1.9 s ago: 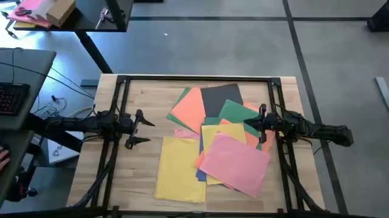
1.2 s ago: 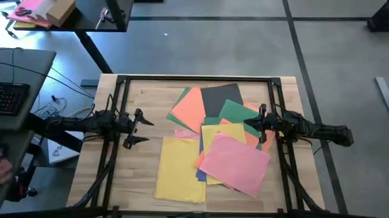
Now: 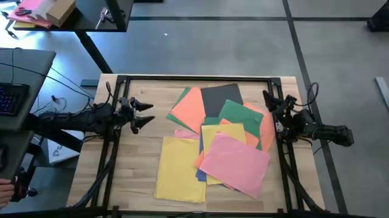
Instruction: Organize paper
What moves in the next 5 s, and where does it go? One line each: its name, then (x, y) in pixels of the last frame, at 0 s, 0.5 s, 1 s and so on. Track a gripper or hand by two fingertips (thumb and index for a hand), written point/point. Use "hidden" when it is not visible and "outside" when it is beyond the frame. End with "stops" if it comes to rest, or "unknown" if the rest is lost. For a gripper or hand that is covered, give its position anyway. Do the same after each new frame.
yellow paper sheet: (181, 169) (181, 169) (181, 169) (181, 169) (181, 169) (181, 169) (182, 169) (183, 170) (175, 156) (163, 140) (154, 122)
left gripper: (154, 105)/(155, 117) (158, 96)/(160, 106) (163, 87)/(165, 94) (177, 95)/(178, 102) (179, 123)/(181, 128) (178, 138)/(181, 143) (177, 149)/(179, 153) (176, 161)/(178, 164) (169, 153)/(170, 157) (159, 142)/(160, 145) (155, 126)/(155, 129)
right gripper: (263, 90)/(264, 94) (249, 89)/(251, 93) (235, 87)/(237, 91) (235, 82)/(237, 85) (237, 81)/(239, 84) (238, 80)/(240, 83) (238, 79)/(240, 82) (239, 78)/(241, 81) (242, 75)/(245, 79) (247, 72)/(249, 75) (246, 72)/(247, 76)

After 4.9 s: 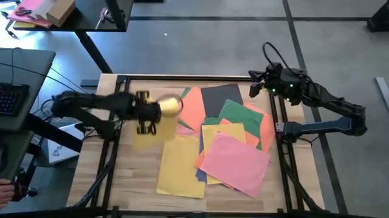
yellow paper sheet: (156, 124) (149, 114) (146, 111) (145, 111) (145, 111) (147, 105) stops
left gripper: (154, 129)/(155, 133) (156, 112)/(157, 115) (154, 103)/(155, 105) (154, 101)/(154, 104) (158, 103)/(158, 106) (162, 101)/(162, 104) (163, 98)/(163, 101) (164, 113)/(165, 117) (163, 141)/(164, 146) (167, 156)/(168, 161) (174, 160)/(175, 166)
right gripper: (248, 71)/(250, 74) (236, 76)/(238, 80) (225, 76)/(228, 80) (225, 73)/(227, 76) (225, 72)/(227, 76) (224, 73)/(226, 76) (230, 69)/(232, 72) (234, 69)/(236, 72) (232, 78)/(235, 81) (231, 83)/(233, 86) (230, 84)/(232, 87)

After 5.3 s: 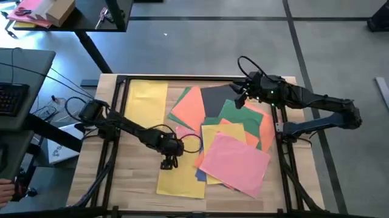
left gripper: (175, 162)/(176, 168) (179, 164)/(181, 169) (180, 163)/(181, 169) (175, 167)/(174, 173) (160, 178)/(158, 184) (159, 185)/(157, 190) (161, 191)/(160, 195) (160, 192)/(159, 196) (159, 191)/(159, 197) (156, 190)/(159, 197) (156, 189)/(160, 194)
right gripper: (229, 85)/(232, 88) (230, 85)/(232, 88) (230, 85)/(232, 88) (230, 88)/(231, 91) (230, 96)/(228, 101) (229, 106)/(226, 110) (228, 113)/(224, 118) stops

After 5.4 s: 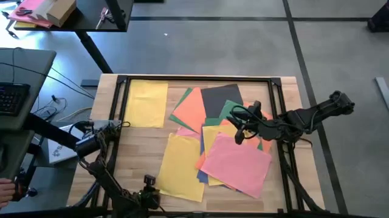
yellow paper sheet: (182, 167) (181, 167) (180, 167) (177, 150) (168, 105) (153, 79) (148, 92) (149, 96) (149, 101) stops
left gripper: (157, 188)/(160, 193) (156, 189)/(158, 192) (154, 186)/(155, 188) (159, 163)/(161, 165) (159, 100)/(161, 104) (154, 71)/(156, 73) (150, 92)/(152, 94) (149, 102)/(151, 104) (148, 112)/(150, 115) stops
right gripper: (230, 113)/(227, 117) (229, 113)/(226, 118) (229, 114)/(225, 119) (229, 112)/(226, 116) (233, 90)/(229, 95) (238, 71)/(235, 76) (238, 67)/(239, 72) (240, 64)/(242, 69) stops
human hand: (10, 180)/(15, 186) (10, 180)/(15, 186) (11, 181)/(16, 186) (29, 128)/(36, 121) outside (80, 114)/(92, 107) outside outside outside outside outside

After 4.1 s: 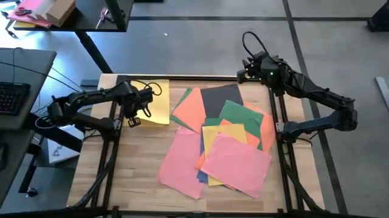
left gripper: (148, 114)/(150, 117) (149, 114)/(151, 117) (149, 114)/(151, 116) (149, 111)/(150, 113) (149, 109)/(150, 111) (149, 109)/(151, 111) (149, 109)/(151, 111) (148, 108)/(150, 111) (154, 99)/(151, 104) (160, 87)/(152, 96) (169, 80)/(155, 91)
right gripper: (243, 60)/(244, 65) (242, 61)/(244, 66) (242, 62)/(244, 67) (242, 63)/(244, 68) (242, 63)/(243, 68) (241, 64)/(243, 68) (237, 69)/(239, 74) (230, 79)/(232, 82) (229, 89)/(228, 93) (231, 99)/(226, 105) (230, 109)/(223, 118)

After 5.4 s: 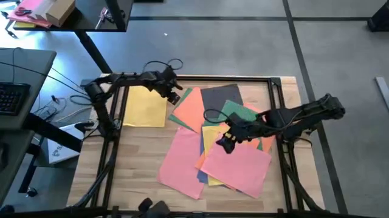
pink paper sheet: (236, 165) (236, 165) (236, 165) (236, 165) (236, 165) (236, 165) (234, 163) (226, 157) (223, 154) stops
pink paper sheet: (187, 162) (187, 162) (187, 162) (187, 162) (187, 162) (187, 162) (186, 162) (180, 158) (177, 156) stops
orange paper sheet: (196, 111) (196, 111) (196, 111) (196, 111) (196, 111) (196, 111) (195, 110) (193, 104) (191, 102) stops
green paper sheet: (192, 112) (192, 112) (192, 112) (192, 112) (192, 112) (192, 112) (191, 111) (189, 105) (186, 103) stops
green paper sheet: (237, 123) (237, 123) (237, 123) (237, 123) (237, 123) (237, 123) (236, 122) (231, 119) (226, 116) stops
orange paper sheet: (252, 128) (252, 128) (252, 128) (252, 128) (252, 128) (252, 128) (252, 127) (248, 124) (245, 121) stops
yellow paper sheet: (226, 154) (226, 154) (226, 154) (226, 154) (226, 154) (226, 154) (225, 153) (217, 147) (215, 144) stops
blue paper sheet: (220, 156) (220, 156) (220, 156) (220, 156) (220, 156) (220, 156) (218, 155) (210, 149) stops
orange paper sheet: (228, 153) (228, 153) (228, 153) (228, 153) (228, 153) (228, 153) (226, 152) (219, 146) (216, 144) stops
left gripper: (182, 88)/(164, 96) (182, 92)/(161, 97) (181, 85)/(162, 92) (174, 90)/(158, 92) (179, 122)/(179, 129) (207, 140)/(210, 147) (224, 138)/(227, 145) (220, 136)/(222, 143) stops
right gripper: (226, 121)/(222, 133) (225, 119)/(222, 131) (224, 118)/(222, 130) (227, 134)/(224, 145) (237, 155)/(233, 162) (246, 176)/(239, 176) (243, 184)/(234, 183) (237, 184)/(230, 183) (233, 180)/(229, 179) (231, 174)/(227, 174) (219, 174)/(216, 173)

